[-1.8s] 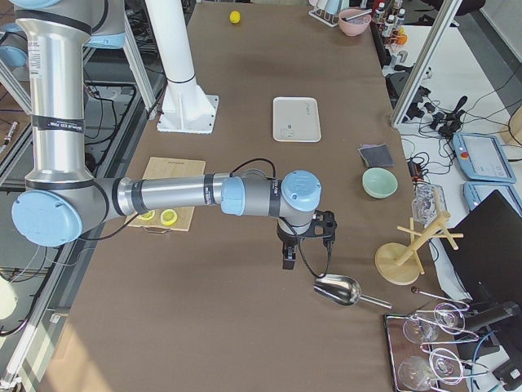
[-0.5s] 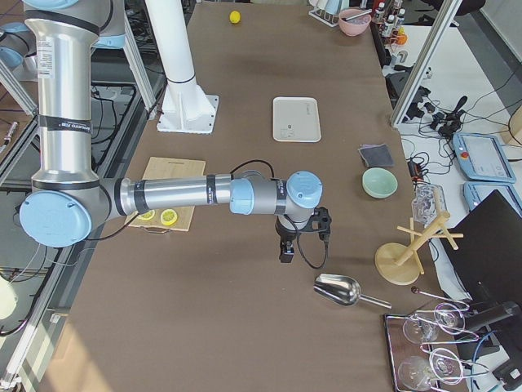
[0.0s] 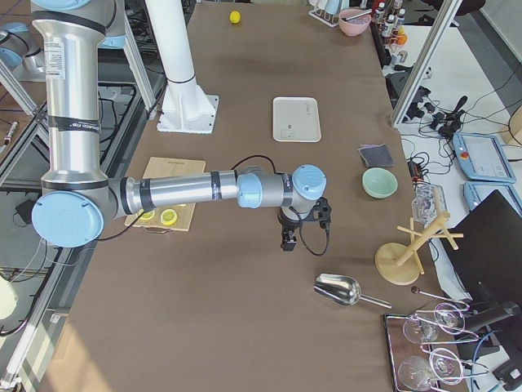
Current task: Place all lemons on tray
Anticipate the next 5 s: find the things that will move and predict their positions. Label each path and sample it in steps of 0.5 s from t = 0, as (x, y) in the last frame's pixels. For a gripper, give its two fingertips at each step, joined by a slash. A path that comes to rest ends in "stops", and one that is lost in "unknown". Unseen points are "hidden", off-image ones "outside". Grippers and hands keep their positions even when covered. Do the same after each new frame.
green lemon: hidden hidden hidden hidden (288, 213) (287, 212) (286, 211) (286, 182) (286, 153) (287, 138) (288, 136)
robot's right gripper: (280, 220)/(283, 246) (281, 227)/(283, 253) (281, 220)/(283, 246) (281, 192)/(288, 214) (282, 191)/(292, 210) (283, 201)/(293, 218) (282, 204)/(289, 215) (286, 179)/(290, 191) (286, 134)/(286, 144) (288, 123)/(287, 131) (293, 120)/(291, 135)

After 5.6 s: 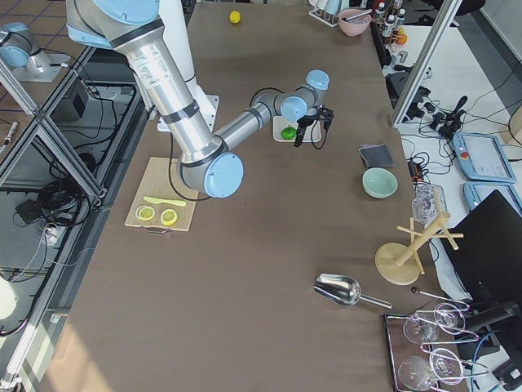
robot's left gripper: outside/(259, 2) outside/(240, 1) outside outside/(225, 1) (236, 2)/(224, 3) (242, 3)/(230, 4) (244, 6)/(232, 7) (250, 6)/(240, 7) (250, 4)/(247, 5) (243, 5)/(247, 5) (242, 4)/(246, 6)
robot's right gripper: (299, 133)/(295, 148) (295, 139)/(292, 155) (293, 138)/(291, 153) (293, 138)/(290, 154) (292, 140)/(290, 156) (291, 144)/(288, 160) (290, 145)/(288, 161) (291, 143)/(288, 160) stops

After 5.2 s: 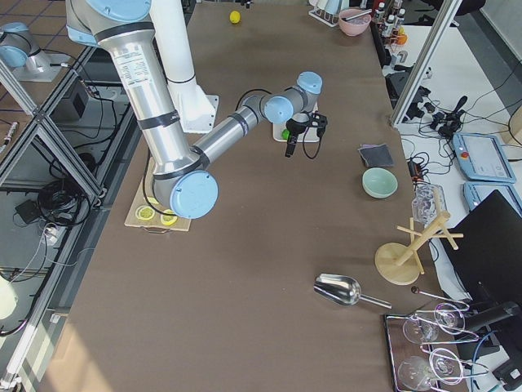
yellow lemon: (235, 17) (235, 17) (235, 17) (235, 17) (235, 17) (235, 17) (236, 17) (239, 16) (248, 12) (258, 7) (284, 4)
robot's left gripper: (241, 3)/(246, 6) (239, 1)/(248, 6) (229, 1)/(240, 7) (226, 5)/(238, 11) (227, 8)/(239, 12) (225, 9)/(238, 13) (230, 13)/(239, 15) (234, 12)/(243, 14) (245, 9)/(253, 10) (256, 2)/(263, 4) outside

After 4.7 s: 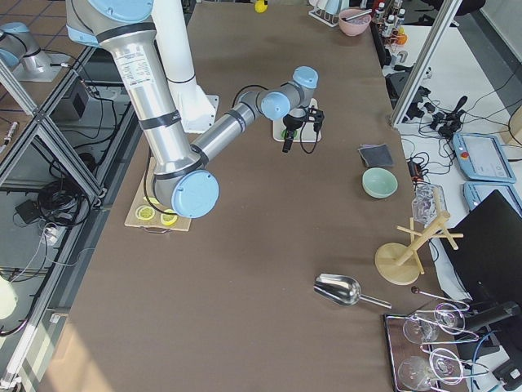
yellow lemon: (261, 6) (289, 10) (291, 45) (294, 81) (297, 97) hidden hidden hidden (309, 103) stops
robot's left gripper: outside/(268, 1) (291, 1)/(293, 4) (303, 31)/(304, 36) (294, 74)/(295, 81) (297, 92)/(299, 98) (312, 77)/(317, 85) (319, 62)/(326, 69) (324, 33)/(326, 42) (314, 7)/(312, 16) outside outside
robot's right gripper: (288, 135)/(285, 151) (298, 137)/(295, 154) (304, 149)/(306, 167) (303, 165)/(306, 185) (301, 169)/(304, 189) (301, 169)/(304, 189) (301, 170)/(304, 191) (300, 173)/(303, 194) (288, 189)/(291, 212) (278, 223)/(282, 250) (266, 249)/(270, 279)

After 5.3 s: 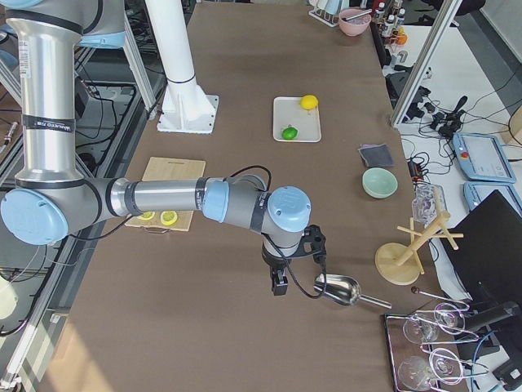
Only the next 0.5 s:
robot's right gripper: (270, 257)/(276, 288) (277, 268)/(281, 299)

